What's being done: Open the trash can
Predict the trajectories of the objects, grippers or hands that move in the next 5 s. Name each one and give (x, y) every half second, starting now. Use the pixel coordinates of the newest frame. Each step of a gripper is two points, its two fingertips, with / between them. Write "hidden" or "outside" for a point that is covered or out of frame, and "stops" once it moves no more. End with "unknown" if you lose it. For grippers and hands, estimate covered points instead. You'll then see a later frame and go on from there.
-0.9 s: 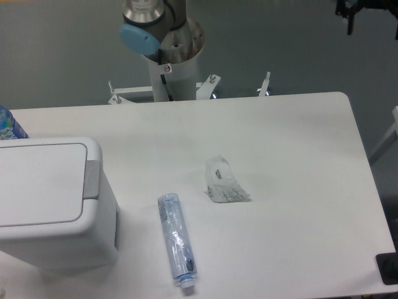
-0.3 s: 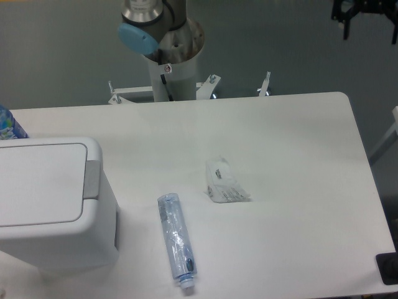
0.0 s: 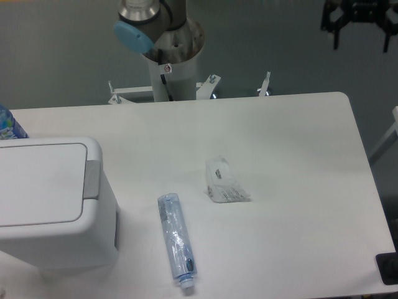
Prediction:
gripper: (392, 45)/(343, 45) (342, 82)/(294, 86) (274, 134)/(227, 142) (229, 152)/(181, 159) (175, 172)/(126, 176) (165, 174)/(115, 177) (157, 175)/(107, 177) (149, 177)/(100, 178) (149, 177)/(101, 179) (158, 176)/(107, 179) (278, 150)/(231, 167)

